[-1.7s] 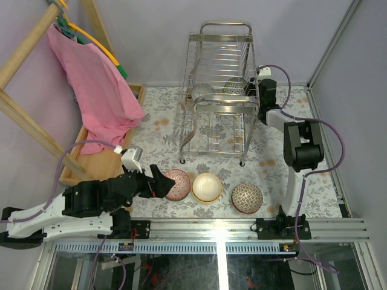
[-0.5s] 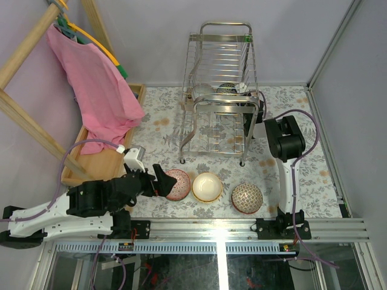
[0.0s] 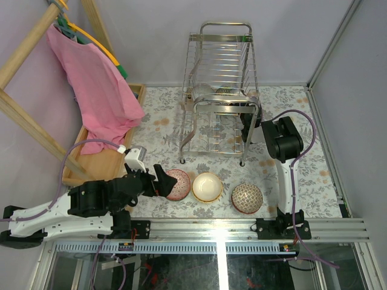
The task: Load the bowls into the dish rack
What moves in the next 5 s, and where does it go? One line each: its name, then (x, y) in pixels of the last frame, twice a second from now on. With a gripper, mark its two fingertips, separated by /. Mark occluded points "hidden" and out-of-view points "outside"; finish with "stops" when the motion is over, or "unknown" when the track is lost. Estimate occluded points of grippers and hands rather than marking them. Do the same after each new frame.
black and white patterned bowl: (227, 97) (227, 98) (228, 99) (228, 99) (233, 95) stops
robot's right gripper: (236, 88)/(236, 88) (237, 92)/(237, 92) (232, 99)/(243, 93) (233, 92)/(251, 86) (264, 88)/(283, 93) (274, 103)/(292, 113) (270, 115)/(289, 125) (258, 92)/(273, 100) (247, 88)/(258, 93) (236, 89)/(244, 91) (241, 91)/(241, 91)

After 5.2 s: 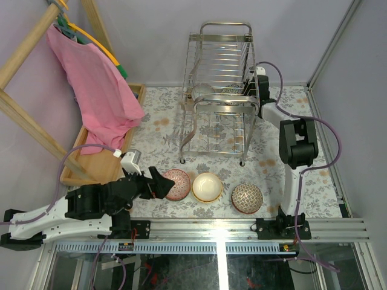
black and white patterned bowl: (233, 94) (231, 90) (228, 87) (227, 89) (226, 91) (226, 91) (226, 92) (227, 94) (226, 93) (227, 96) (227, 97)
robot's left gripper: (157, 181)/(176, 182) (158, 180)/(177, 182) (156, 178)/(175, 180) (154, 176)/(174, 179) (153, 175)/(172, 178) stops
robot's right gripper: (243, 94)/(243, 94) (242, 84)/(242, 84) (238, 82)/(239, 82) (236, 83)/(236, 83) (234, 85)/(234, 85) (234, 84)/(234, 84) (233, 85)/(233, 85) (232, 88)/(232, 88) (231, 86)/(231, 85) (230, 89)/(230, 89) (229, 94)/(229, 94)

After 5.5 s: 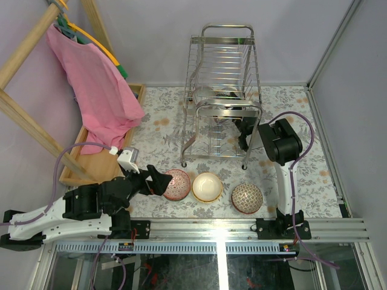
robot's left gripper: (154, 173)/(173, 177) (156, 173)/(175, 177) (157, 172)/(177, 176) (161, 172)/(180, 177) (162, 172)/(181, 177) (163, 172)/(182, 177) (161, 170)/(181, 175) (148, 164)/(168, 165) (153, 176)/(177, 176) (154, 185)/(173, 185) (159, 180)/(181, 178)
robot's right gripper: (230, 94)/(230, 94) (233, 95)/(234, 94) (233, 97)/(236, 95) (231, 98)/(237, 92) (227, 104)/(238, 92) (229, 108)/(242, 97) (246, 96)/(262, 92) (270, 101)/(287, 111) (278, 128)/(297, 139) (269, 147)/(288, 157) (265, 150)/(284, 158)

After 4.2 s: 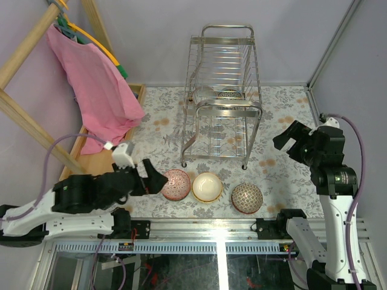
robot's left gripper: (149, 179)/(169, 179) (155, 186)/(175, 185) (161, 177)/(182, 174) (150, 174)/(169, 167) (153, 178)/(168, 170) (160, 179)/(167, 175) (163, 180)/(163, 180) (162, 176)/(162, 176) (161, 179)/(161, 179) (159, 180)/(161, 179) (156, 178)/(160, 177)
robot's right gripper: (274, 138)/(293, 149) (267, 149)/(286, 158) (262, 152)/(280, 160) (257, 158)/(274, 164) (256, 162)/(270, 166) (255, 161)/(271, 166) (254, 161)/(271, 166) (253, 162)/(269, 167) (252, 164)/(267, 168) stops

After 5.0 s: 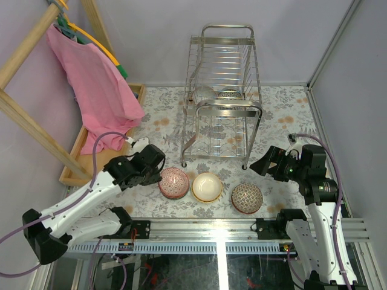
pink floral bowl: (174, 182) (174, 182) (174, 182) (174, 181) (173, 170) (160, 149) (158, 132) (165, 119) (178, 109) (190, 104) (198, 106)
robot's left gripper: (156, 178)/(160, 177) (158, 179)/(161, 178) (159, 179)/(161, 178) (162, 178)/(162, 178) (159, 167)/(159, 167) (139, 149)/(139, 149) (143, 132)/(143, 132) (151, 119)/(151, 119) (163, 105)/(163, 105) (177, 97)/(177, 97) (187, 97)/(187, 97)
robot's right gripper: (250, 165)/(265, 170) (250, 165)/(265, 169) (249, 166)/(264, 170) (249, 167)/(264, 170) (249, 167)/(263, 170) (249, 163)/(264, 167) (251, 155)/(266, 160) (250, 158)/(264, 163) (247, 159)/(260, 164) stops

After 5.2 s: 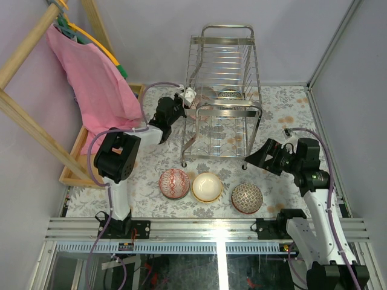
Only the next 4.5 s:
robot's left gripper: (190, 98)/(190, 98) (191, 98)/(191, 98) (190, 94)/(190, 94) (191, 96)/(191, 96) (194, 101)/(195, 102) (190, 98)/(196, 105) (175, 92)/(190, 105) (144, 89)/(165, 92) (141, 99)/(162, 97) (142, 117)/(161, 116)
robot's right gripper: (245, 159)/(258, 164) (244, 159)/(257, 165) (244, 156)/(256, 162) (244, 154)/(256, 160) (244, 154)/(256, 160) (244, 154)/(255, 160) (244, 153)/(256, 159) (245, 155)/(257, 161) (251, 157)/(266, 164) (253, 164)/(268, 172)

